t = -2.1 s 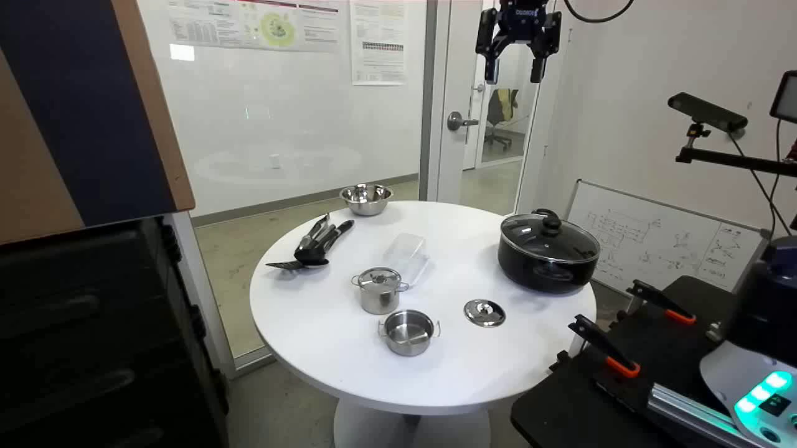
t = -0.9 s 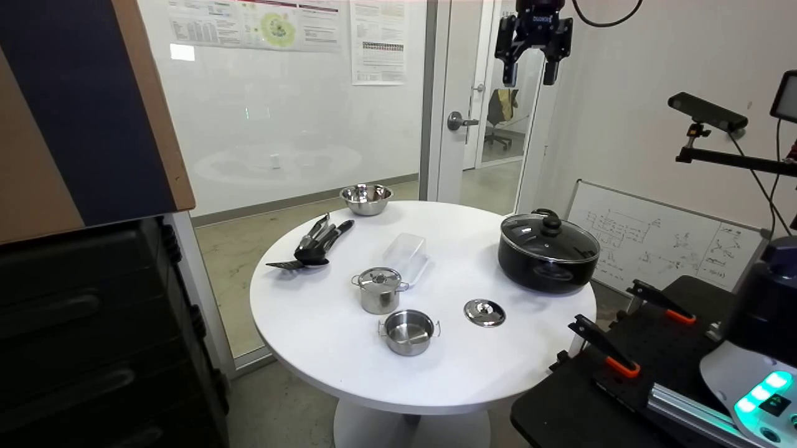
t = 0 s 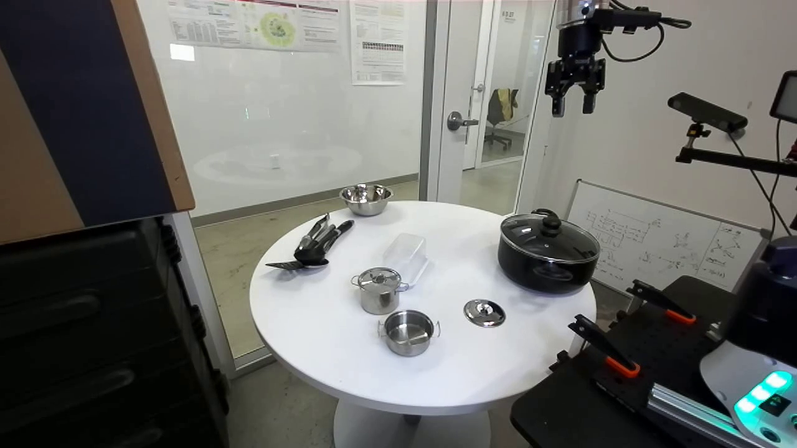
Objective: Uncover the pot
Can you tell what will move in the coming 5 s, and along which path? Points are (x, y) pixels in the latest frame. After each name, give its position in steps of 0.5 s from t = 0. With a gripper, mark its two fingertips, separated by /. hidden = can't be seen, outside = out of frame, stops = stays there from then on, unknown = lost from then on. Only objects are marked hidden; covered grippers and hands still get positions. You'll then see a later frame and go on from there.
gripper: (587, 113)/(560, 118) (588, 115)/(561, 119) (582, 141)/(553, 141) (572, 176)/(544, 178) (576, 190)/(548, 193) (581, 198)/(554, 203) (581, 201)/(553, 206) (576, 215)/(548, 219) (578, 214)/(550, 216) (570, 218)/(543, 222) (563, 222)/(541, 225)

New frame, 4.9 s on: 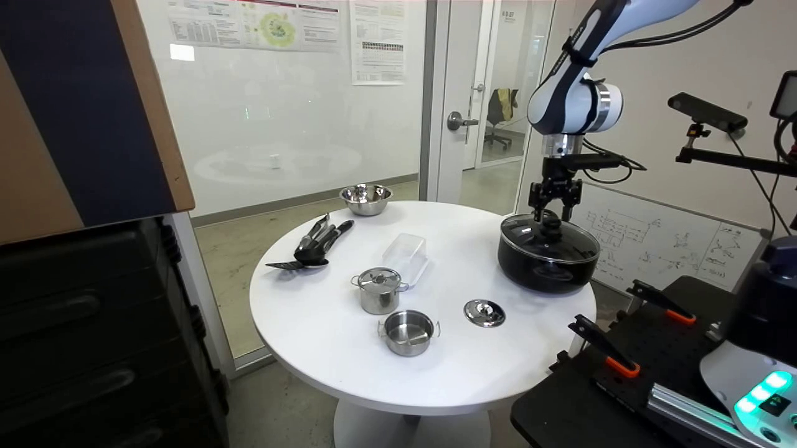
glass lid with black knob: (549, 236) (549, 236) (550, 234) (552, 206) (537, 194) (513, 190) (504, 195) (499, 199) (483, 200) (467, 205) (458, 210)
gripper: (565, 220)/(540, 224) (559, 224)/(545, 226) (560, 222)/(546, 224) (569, 189)/(554, 189) (538, 175)/(524, 176) (512, 173)/(497, 174) (515, 183)/(500, 184) (510, 188)/(495, 188) (492, 188)/(477, 187) (476, 195)/(461, 194) (470, 200)/(455, 199)

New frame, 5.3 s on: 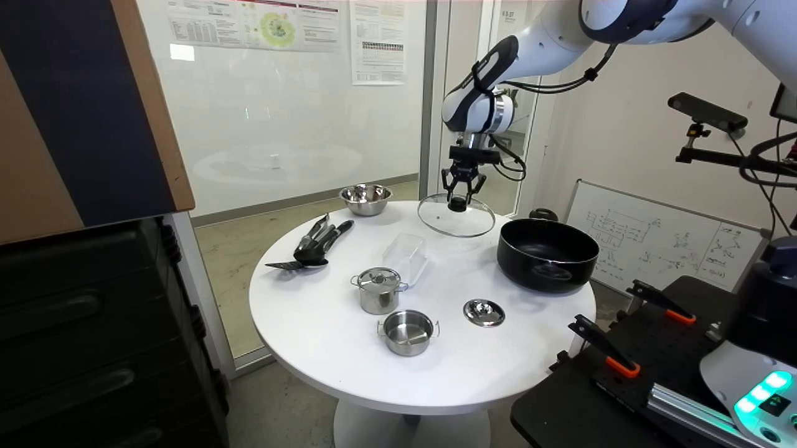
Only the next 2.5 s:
glass lid with black knob: (456, 215) (451, 227) (449, 234) stops
gripper: (466, 206)/(452, 204) (461, 219)/(447, 217) (460, 225)/(445, 224) (460, 224)/(443, 223) (463, 216)/(437, 212) (468, 185)/(441, 182)

